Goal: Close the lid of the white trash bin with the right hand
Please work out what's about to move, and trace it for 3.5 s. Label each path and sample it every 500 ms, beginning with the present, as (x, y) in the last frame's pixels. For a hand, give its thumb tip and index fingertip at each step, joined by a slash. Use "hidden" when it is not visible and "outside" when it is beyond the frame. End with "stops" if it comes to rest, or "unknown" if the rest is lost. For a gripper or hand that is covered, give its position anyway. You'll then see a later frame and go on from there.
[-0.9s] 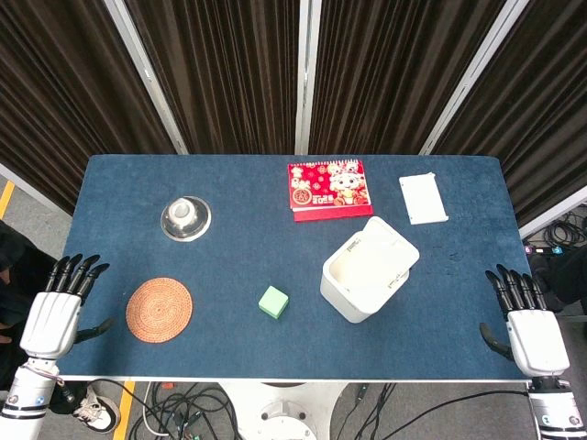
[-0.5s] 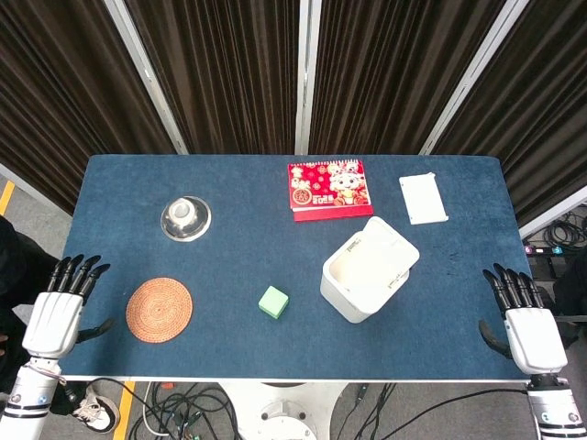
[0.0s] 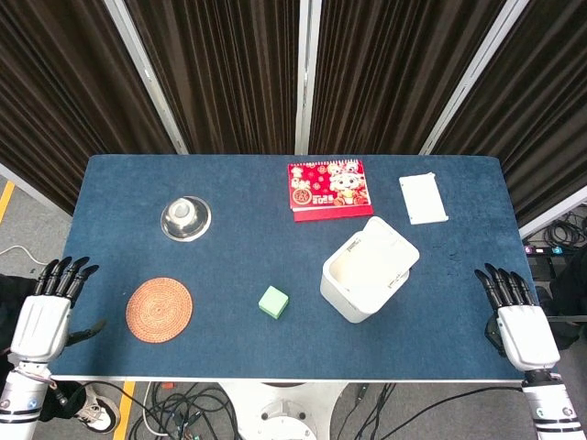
white trash bin lid: (390, 245) (390, 245) (384, 247) (373, 258) (360, 273) (365, 270) stops
right hand: (487, 328)/(475, 270) (453, 298)/(432, 251) (422, 294)/(397, 250) (407, 307)/(377, 267) (394, 316)/(360, 285) (393, 317)/(360, 289) (390, 319)/(357, 291) (432, 312)/(403, 266)

